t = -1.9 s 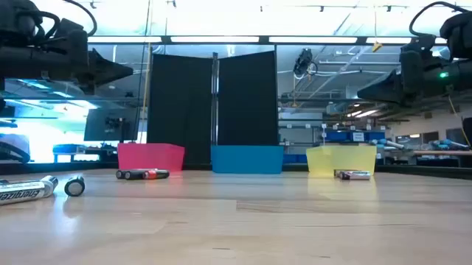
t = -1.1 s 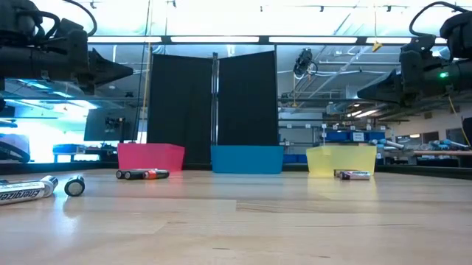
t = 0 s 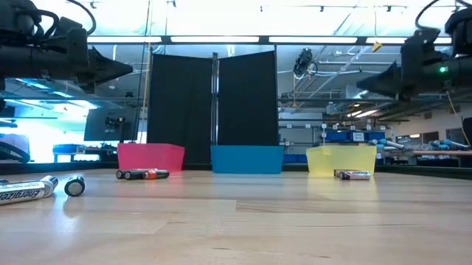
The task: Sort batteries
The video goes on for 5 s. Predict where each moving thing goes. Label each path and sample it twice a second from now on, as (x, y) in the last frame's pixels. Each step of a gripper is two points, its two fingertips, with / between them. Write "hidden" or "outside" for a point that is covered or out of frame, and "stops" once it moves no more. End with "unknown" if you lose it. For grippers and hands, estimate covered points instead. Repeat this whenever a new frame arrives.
small silver battery: (356, 176) (356, 176) (356, 176) (356, 176) (357, 176) (358, 176) (355, 170) (332, 140) (319, 122) hidden hidden
robot's right gripper: (356, 84)/(357, 85) (354, 56)/(353, 56) (344, 96)/(344, 96) (347, 134)/(345, 135) (357, 170)/(352, 169) (360, 181)/(355, 179) (361, 177)/(359, 176) (299, 107)/(299, 108) (327, 142)/(329, 142) (337, 165)/(339, 165) (333, 153)/(340, 152)

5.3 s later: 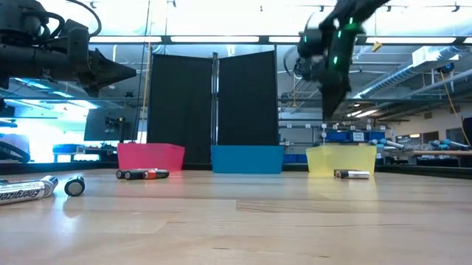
black and orange battery: hidden hidden hidden hidden hidden hidden hidden (426, 136) (365, 127) (265, 111) (263, 107)
robot's left gripper: (136, 73)/(136, 73) (136, 80)/(136, 79) (134, 92)/(134, 92) (134, 92)/(134, 92) (134, 95)/(134, 94) stops
robot's right gripper: (326, 115)/(328, 116) (357, 78)/(357, 78) outside outside outside outside outside outside (315, 108)/(322, 119) (257, 102)/(269, 115) (255, 103)/(261, 108)

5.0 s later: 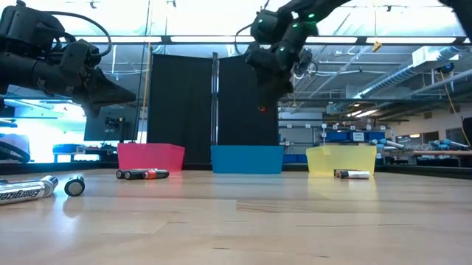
robot's left gripper: (135, 98)/(135, 98) (135, 100)/(135, 99) (135, 111)/(135, 110) (137, 114)/(137, 114) (137, 117)/(137, 117) (136, 117)/(136, 117) (135, 117)/(135, 116) (136, 115)/(136, 115) (132, 113)/(132, 113) (131, 114)/(131, 113) (119, 148)/(119, 147)
robot's right gripper: (255, 103)/(261, 108) (256, 140)/(258, 141) (258, 157)/(259, 157) (261, 163)/(262, 163) (264, 163)/(264, 161) (251, 129)/(251, 130) (217, 122)/(217, 122) (205, 116)/(205, 116) (248, 112)/(248, 112) (258, 110)/(258, 111) (258, 111)/(258, 112)

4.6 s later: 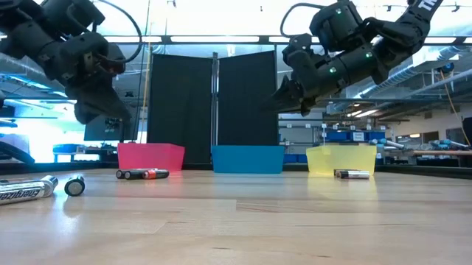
black and copper battery: (128, 174) (128, 174) (128, 174) (128, 174) (131, 174) (125, 146) (143, 142) (159, 138) hidden hidden hidden
robot's left gripper: (127, 120)/(127, 119) (118, 156)/(120, 155) (117, 170)/(126, 167) (119, 177)/(128, 175) (115, 183)/(117, 183) (117, 143)/(119, 144) (149, 122)/(151, 121) (154, 148)/(156, 148) (156, 164)/(158, 165) (157, 164)/(161, 165) (165, 122)/(170, 124)
robot's right gripper: (258, 110)/(258, 111) (258, 112)/(258, 112) (259, 114)/(260, 114) (259, 114)/(260, 114) (260, 114)/(260, 114) (260, 114)/(260, 115) (265, 122)/(265, 122) stops

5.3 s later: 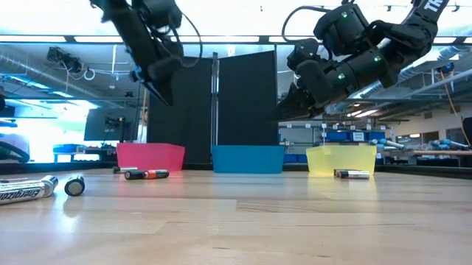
silver Energizer battery: (15, 193) (15, 193) (15, 193) (15, 193) (15, 193) (15, 193) (15, 193) (15, 193) (44, 184) (94, 170) (143, 156)
robot's left gripper: (168, 104)/(171, 104) (146, 88)/(146, 84) (86, 89)/(79, 80) (35, 83)/(29, 69) (3, 112)/outside outside outside outside/(6, 171) outside outside (107, 154)/(107, 154)
robot's right gripper: (265, 120)/(265, 120) (263, 107)/(263, 107) (265, 105)/(265, 105) (265, 107)/(265, 107) (263, 109)/(263, 109) (263, 109)/(263, 109) (263, 109)/(263, 109) (263, 109)/(263, 109) (263, 108)/(263, 109) (263, 109)/(263, 109) (268, 115)/(268, 115)

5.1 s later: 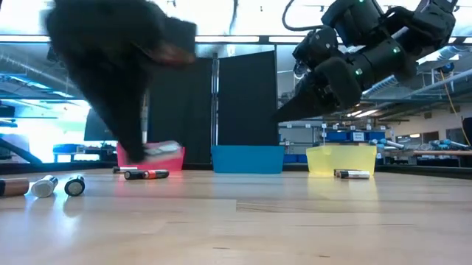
silver Energizer battery: (153, 153) (202, 131) (251, 110) (247, 81) (247, 71) (249, 66) (253, 67) (256, 68) hidden hidden hidden
robot's left gripper: (143, 161)/(143, 161) (218, 177)/(218, 177) (250, 113)/(251, 111) (247, 83)/(247, 81) (247, 75)/(247, 73) (251, 71)/(251, 68) (252, 71)/(251, 65) (239, 81)/(239, 76) (231, 82)/(232, 76) (233, 88)/(234, 84) (236, 88)/(236, 83)
robot's right gripper: (271, 120)/(271, 120) (293, 137)/(293, 137) (280, 111)/(280, 112) (253, 72)/(254, 77) (247, 57)/(250, 68) (245, 53)/(246, 58) (245, 53)/(246, 57) (270, 85)/(272, 87) (321, 142)/(325, 143) (328, 157)/(331, 157) (327, 172)/(331, 172)

